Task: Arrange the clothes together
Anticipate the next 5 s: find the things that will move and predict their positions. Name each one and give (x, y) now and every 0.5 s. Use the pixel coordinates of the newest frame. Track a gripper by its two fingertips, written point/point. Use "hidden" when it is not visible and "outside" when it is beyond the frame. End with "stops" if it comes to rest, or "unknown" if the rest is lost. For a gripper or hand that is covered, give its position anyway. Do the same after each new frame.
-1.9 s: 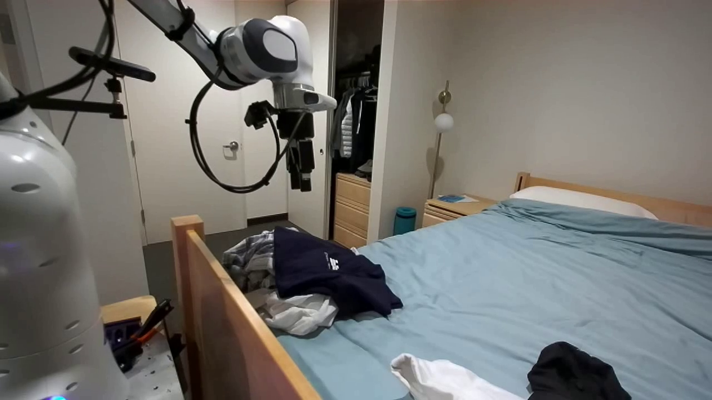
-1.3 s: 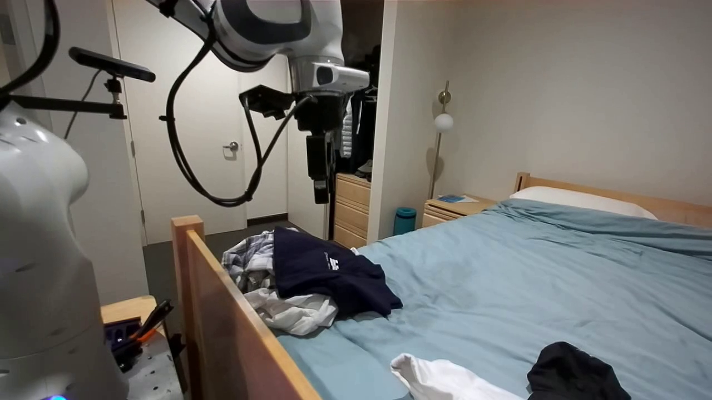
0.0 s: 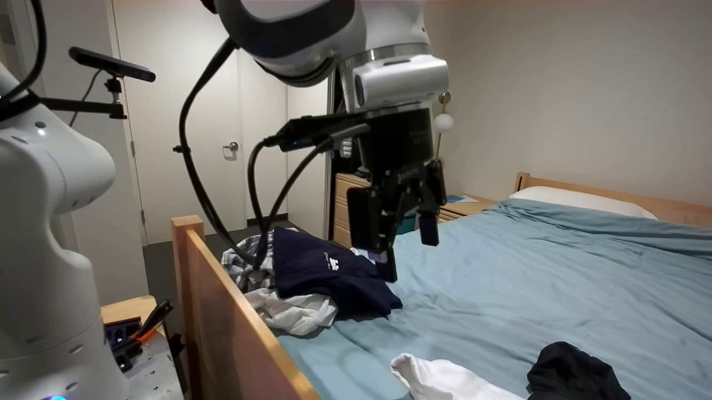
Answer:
white folded shorts: (458, 394) (458, 394) (458, 394) (458, 394) (458, 394) (458, 394) (459, 395) (465, 396) (474, 386) (483, 375) (462, 341)
gripper: (389, 279)/(430, 247) (421, 389)/(484, 347) outside outside outside outside outside outside outside (456, 372)/(458, 369) (426, 284)/(427, 282)

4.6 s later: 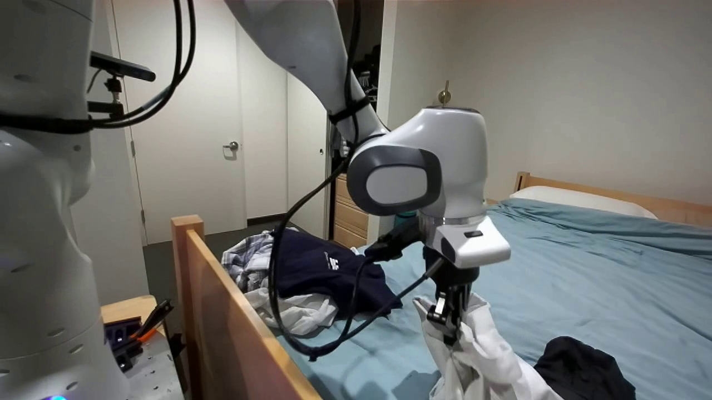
white folded shorts: (485, 373) (456, 333) (421, 300) (430, 289) (452, 294) (445, 295) (433, 291) (429, 294) (427, 305) stops
gripper: (452, 348)/(453, 346) (421, 274)/(422, 272) (404, 236)/(404, 235) (426, 226)/(426, 225) (480, 266)/(481, 264) (466, 255)/(467, 253) (443, 246)/(444, 244) (444, 244)/(446, 234) (446, 245)/(447, 227) (456, 320)/(456, 304) (446, 329)/(437, 313)

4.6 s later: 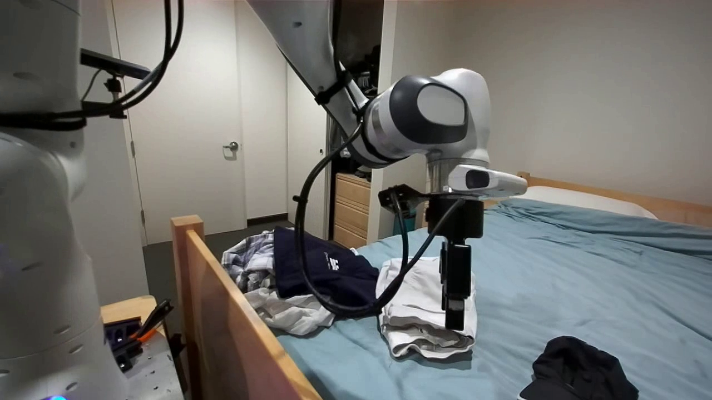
gripper: (455, 328)/(451, 312) (446, 330)/(436, 313) (436, 306)/(414, 291) (396, 261)/(372, 251) (381, 261)/(355, 246) (337, 250)/(310, 232) (316, 244)/(287, 225) (321, 245)/(292, 228) (308, 259)/(278, 248) (304, 258)/(275, 250) (289, 245)/(259, 240)

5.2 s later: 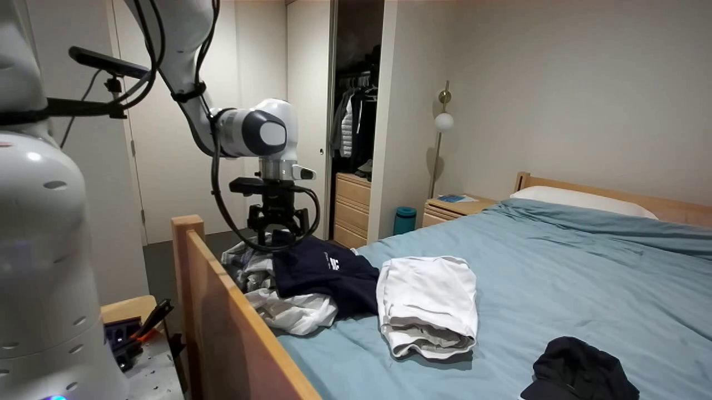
navy shirt with white logo: (330, 273) (331, 273) (332, 274) (332, 275) (332, 275) (332, 275) (329, 274) (329, 273) (338, 270) (353, 258) (354, 259)
crumpled white shirt: (294, 307) (294, 307) (295, 307) (295, 307) (296, 307) (295, 306) (292, 304) (290, 298) (296, 297) (312, 286) (315, 289)
gray plaid shirt: (258, 262) (259, 264) (261, 264) (261, 264) (261, 263) (260, 263) (255, 264) (254, 261) (264, 257) (283, 252) (281, 254)
gripper: (294, 250)/(263, 246) (309, 264)/(279, 261) (318, 260)/(289, 258) (330, 252)/(302, 253) (331, 251)/(303, 251) (332, 262)/(305, 258) (299, 279)/(274, 269) (293, 274)/(280, 267) (310, 261)/(307, 260) (348, 224)/(346, 223) (346, 219)/(343, 218)

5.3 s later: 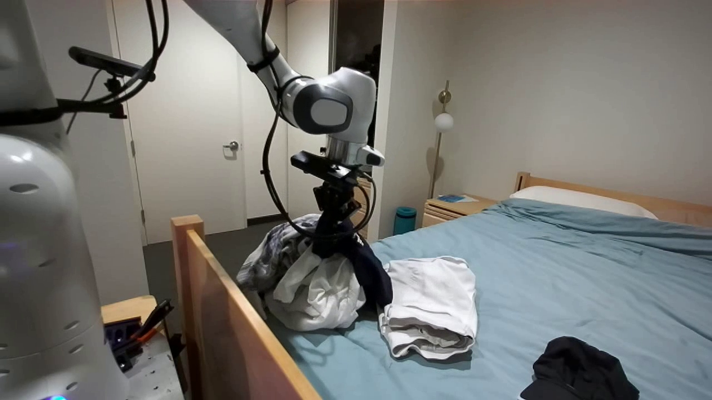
navy shirt with white logo: (355, 259) (354, 271) (354, 273) (355, 272) (355, 271) (360, 263) (396, 228) (444, 200) (456, 202) (429, 231) (402, 260)
crumpled white shirt: (316, 290) (317, 300) (318, 302) (319, 303) (319, 304) (322, 299) (338, 269) (370, 250) (392, 254) (379, 266) (366, 278)
gray plaid shirt: (279, 256) (277, 267) (277, 268) (279, 268) (281, 268) (285, 266) (291, 258) (298, 263) (305, 272) (301, 276) (297, 280)
gripper: (332, 232)/(329, 230) (325, 258)/(317, 252) (332, 259)/(312, 245) (348, 248)/(325, 234) (341, 255)/(330, 248) (348, 245)/(346, 243) (399, 197)/(396, 196) (441, 152)/(438, 152) (473, 156)/(470, 156) (437, 227)/(435, 227) (354, 263)/(351, 261)

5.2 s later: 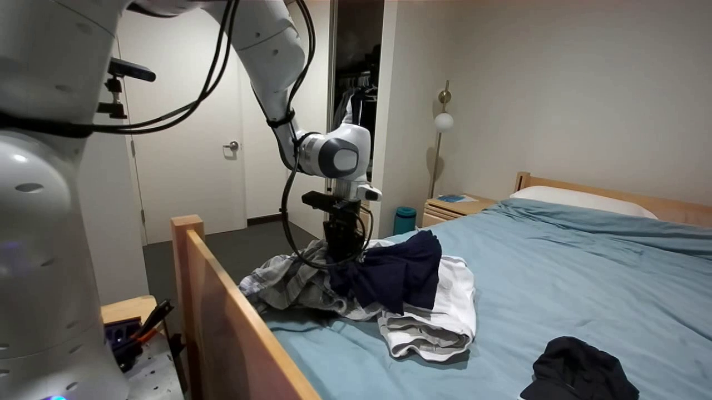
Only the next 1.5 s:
gripper: (344, 264)/(336, 260) (346, 252)/(327, 240) (334, 204)/(311, 191) (315, 166)/(290, 152)

